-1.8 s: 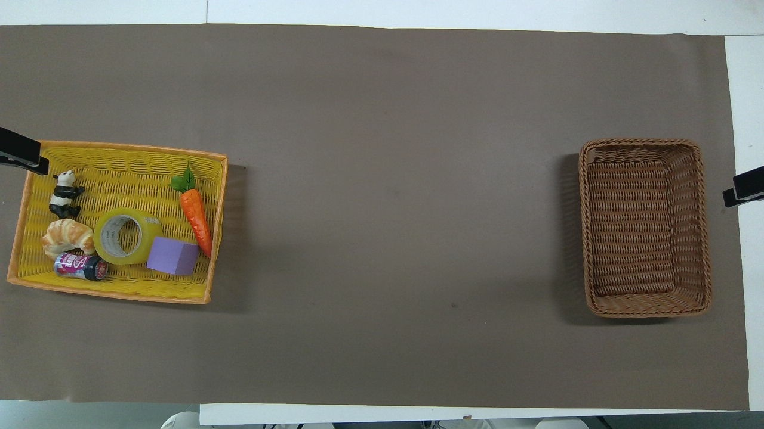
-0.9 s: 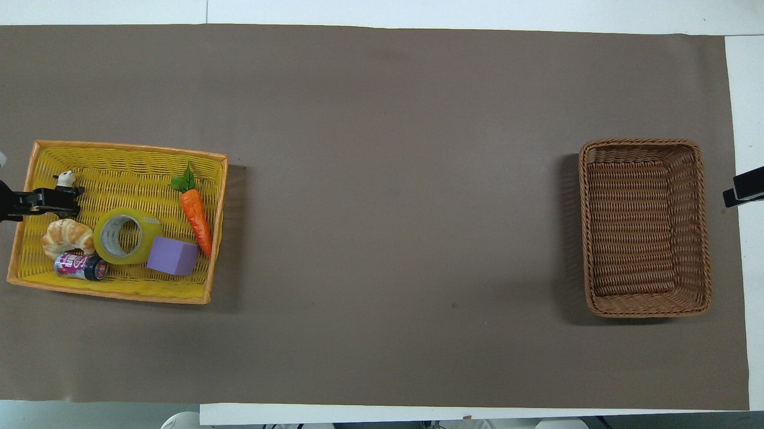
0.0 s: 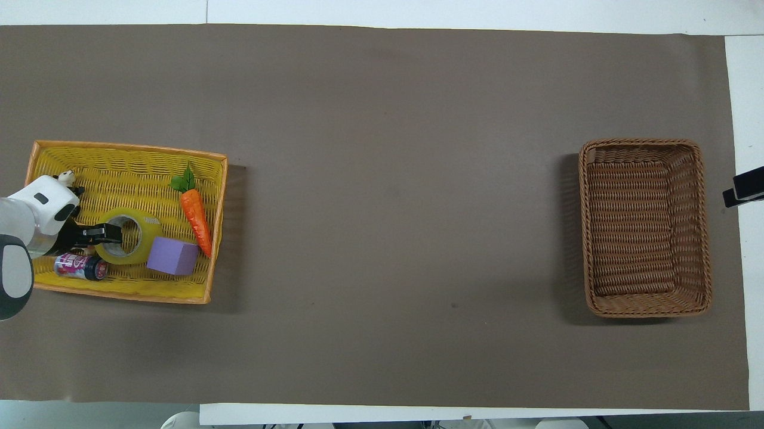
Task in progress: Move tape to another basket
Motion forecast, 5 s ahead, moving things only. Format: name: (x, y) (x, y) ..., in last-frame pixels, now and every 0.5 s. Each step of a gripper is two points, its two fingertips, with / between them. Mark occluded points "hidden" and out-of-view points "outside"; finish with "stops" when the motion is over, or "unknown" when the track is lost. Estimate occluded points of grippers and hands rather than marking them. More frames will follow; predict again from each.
yellow tape roll: (127, 236) (127, 236) (128, 239) (106, 195) (200, 178) (273, 179) (313, 194) (316, 190) (321, 191) stops
robot's left gripper: (113, 236)/(78, 241) (115, 242)/(95, 245) (112, 243)/(102, 244) (75, 207)/(64, 209) (183, 180)/(171, 182) (260, 186)/(248, 190) (291, 199)/(279, 201) (293, 194)/(281, 197) (295, 195)/(283, 198) (301, 198)/(289, 201) (302, 197)/(290, 200)
robot's right gripper: outside/(730, 200) outside/(730, 200) outside/(730, 200) outside/(730, 200) outside/(730, 200) outside/(730, 200) (718, 185)/(666, 187) (518, 148)/(497, 133) (396, 148)/(371, 135) (370, 172)/(345, 159) (367, 187)/(344, 175)

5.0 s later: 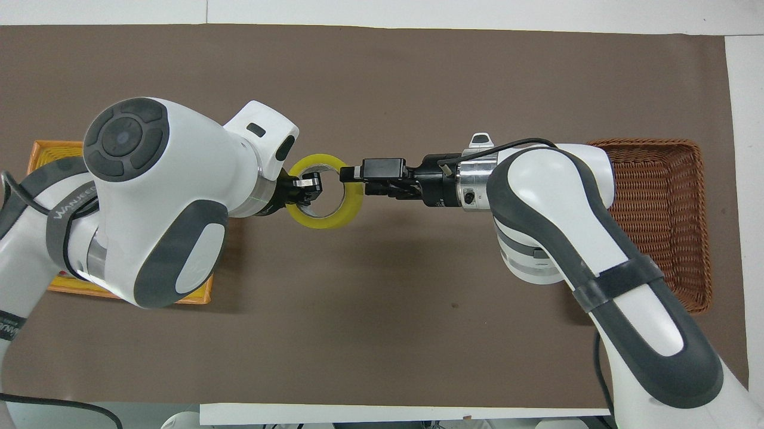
yellow tape roll: (325, 191) (323, 191) (323, 192) (331, 180) (382, 181) (452, 178) (541, 166) (631, 189) (639, 227) (646, 234) (649, 236)
robot's left gripper: (302, 197)/(290, 200) (302, 197)/(290, 200) (301, 191)/(283, 196) (167, 149)/(115, 169) (48, 153)/outside (15, 168)/outside (28, 170)/outside (30, 175)/outside (42, 168)/outside (51, 162)/outside (51, 163)/outside
robot's right gripper: (367, 187)/(344, 175) (357, 186)/(343, 178) (356, 190)/(342, 182) (358, 194)/(344, 187) (419, 193)/(407, 187) (501, 193)/(493, 188) (567, 177)/(561, 169) (665, 198)/(659, 191) (667, 236)/(661, 235) (673, 234)/(663, 235) (735, 204)/(709, 216)

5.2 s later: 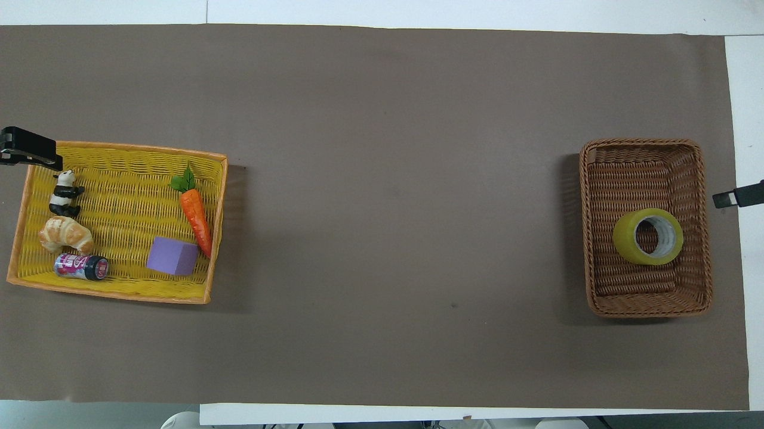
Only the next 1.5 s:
robot's right gripper: (755, 193)/(717, 202) outside/(748, 200) outside outside/(734, 190)

